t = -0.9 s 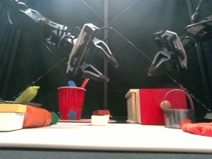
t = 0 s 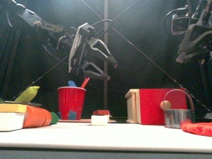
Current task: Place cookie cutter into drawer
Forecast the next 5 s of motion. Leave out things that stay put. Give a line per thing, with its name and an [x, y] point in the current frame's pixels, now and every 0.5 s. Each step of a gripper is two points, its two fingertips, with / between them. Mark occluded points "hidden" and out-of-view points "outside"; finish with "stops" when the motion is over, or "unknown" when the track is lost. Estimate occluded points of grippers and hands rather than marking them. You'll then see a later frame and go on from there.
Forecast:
metal cookie cutter with handle: [179, 114] [179, 113] [179, 113] [178, 113] [168, 99] [158, 85] [150, 76] [151, 83] [153, 82] [155, 83] [156, 84]
left gripper: [116, 66]/[109, 78] [115, 68]/[108, 80] [114, 69]/[107, 81] [113, 71]/[106, 83] [112, 72]/[105, 84] [111, 73]/[105, 85] [111, 74]/[104, 85] [111, 74]/[104, 86] [110, 75]/[103, 87] stops
right gripper: [177, 61]/[181, 62] [177, 72]/[180, 73] [176, 84]/[180, 84] [175, 95]/[179, 95] [166, 83]/[169, 83] [156, 70]/[159, 71] [149, 63]/[151, 64] [149, 74]/[151, 75] [151, 76]/[153, 77] [153, 77]/[155, 78] [153, 78]/[155, 79]

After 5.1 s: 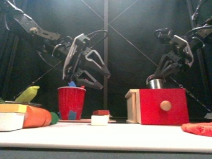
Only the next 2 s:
metal cookie cutter with handle: [156, 84] [155, 85] [159, 89] [157, 87] [163, 97]
right gripper: [153, 78]/[155, 79] [158, 83]/[161, 84] [153, 83]/[156, 84] [155, 78]/[158, 79] [159, 82]/[162, 83]

